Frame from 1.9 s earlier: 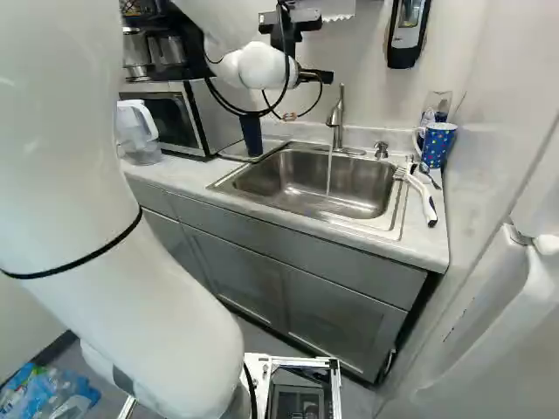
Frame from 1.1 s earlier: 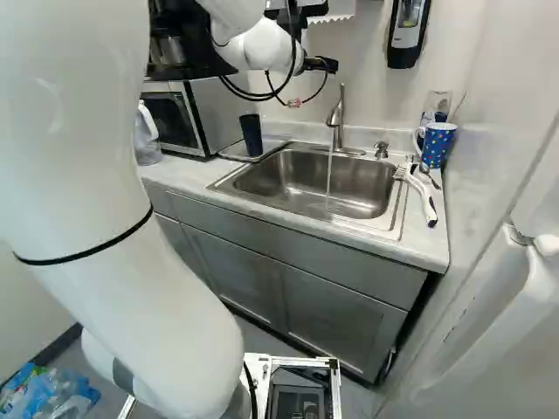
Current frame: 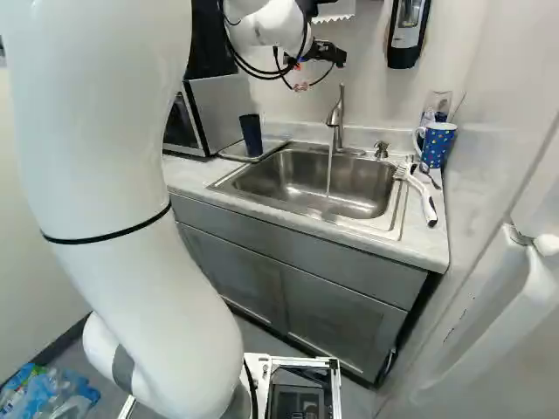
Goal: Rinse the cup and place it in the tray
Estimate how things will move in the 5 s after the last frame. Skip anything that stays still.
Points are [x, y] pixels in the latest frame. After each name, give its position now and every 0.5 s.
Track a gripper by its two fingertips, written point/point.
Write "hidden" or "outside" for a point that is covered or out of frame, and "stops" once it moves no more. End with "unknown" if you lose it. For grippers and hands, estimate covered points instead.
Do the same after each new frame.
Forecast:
black gripper with orange fingertips: [298, 68]/[341, 67] [300, 71]/[342, 71] [301, 74]/[342, 74] [301, 74]/[342, 74] [302, 74]/[342, 74] [304, 75]/[343, 74] [305, 79]/[343, 80] stops

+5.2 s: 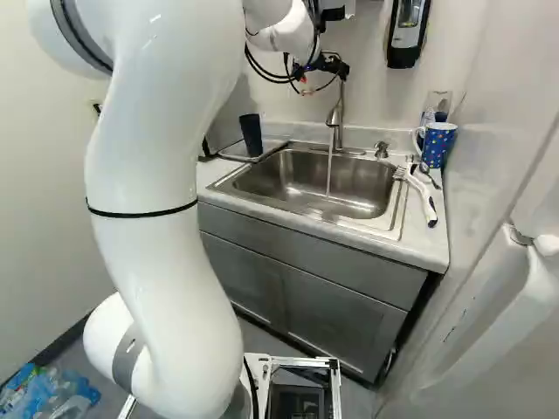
black gripper with orange fingertips: [305, 83]/[343, 82] [305, 83]/[343, 82] [305, 83]/[343, 82] [304, 85]/[343, 84] [303, 89]/[340, 88] [300, 92]/[337, 92] [297, 94]/[335, 95] [292, 95]/[332, 95] [287, 97]/[329, 96] [285, 104]/[328, 105] [283, 114]/[328, 116]

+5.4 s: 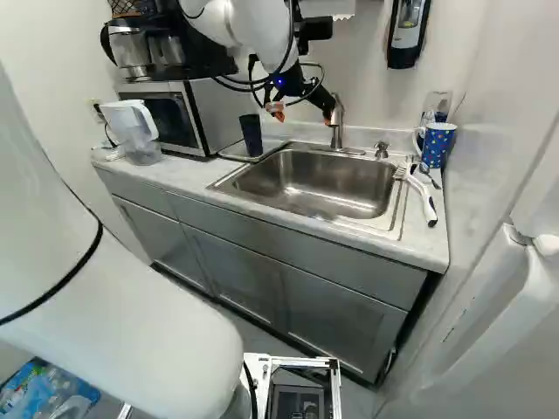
black gripper with orange fingertips: [282, 121]/[328, 125] [293, 123]/[339, 127] stops

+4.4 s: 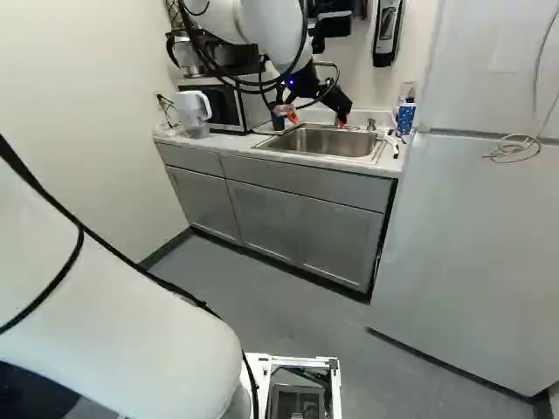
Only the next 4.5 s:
black gripper with orange fingertips: [295, 124]/[341, 127] [295, 124]/[341, 127] [292, 129]/[337, 132] [288, 133]/[333, 137] [283, 140]/[328, 143] [273, 153]/[315, 157] [262, 167]/[302, 171] [252, 179]/[291, 184] [246, 186]/[284, 191] [241, 192]/[279, 196]

